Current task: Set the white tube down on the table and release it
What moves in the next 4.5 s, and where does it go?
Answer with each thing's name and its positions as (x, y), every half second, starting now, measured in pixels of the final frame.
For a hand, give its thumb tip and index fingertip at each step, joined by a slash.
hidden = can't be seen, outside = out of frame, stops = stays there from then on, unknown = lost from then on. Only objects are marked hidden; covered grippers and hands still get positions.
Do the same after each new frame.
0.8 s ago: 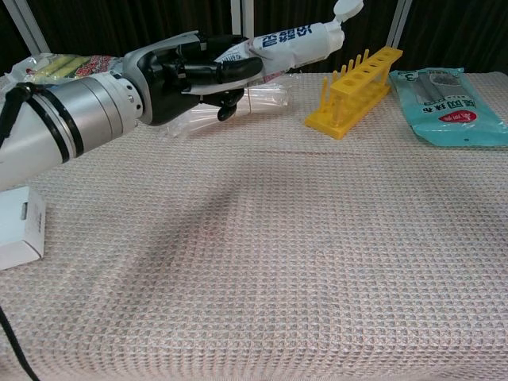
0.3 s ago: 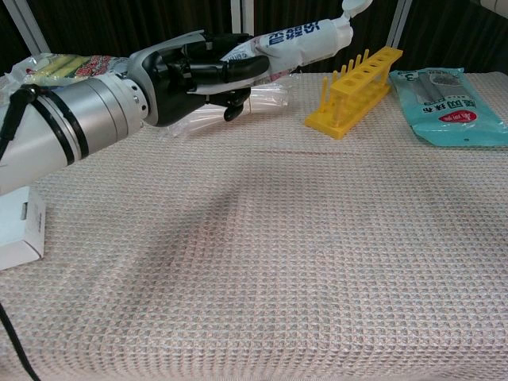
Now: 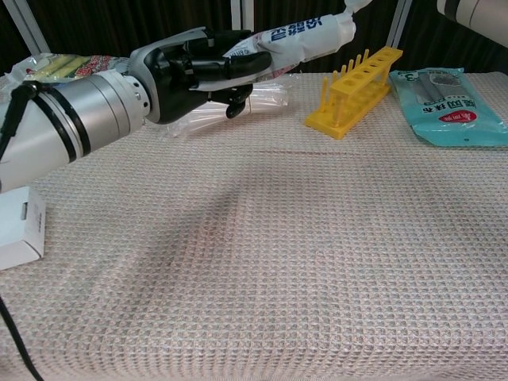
white toothpaste tube: (285, 48) (281, 40) (283, 31) (286, 25) (288, 27) (279, 29) (254, 22) (226, 74) (240, 163) (250, 174)
left robot hand: (268, 60)/(253, 36) (264, 52)/(249, 30) (266, 45)/(251, 25) (269, 40)/(253, 21) (272, 42)/(256, 23) (271, 40)/(254, 24) (261, 30)/(240, 16) (226, 86)/(205, 66) (195, 52)/(204, 55) (91, 40)/(115, 29)

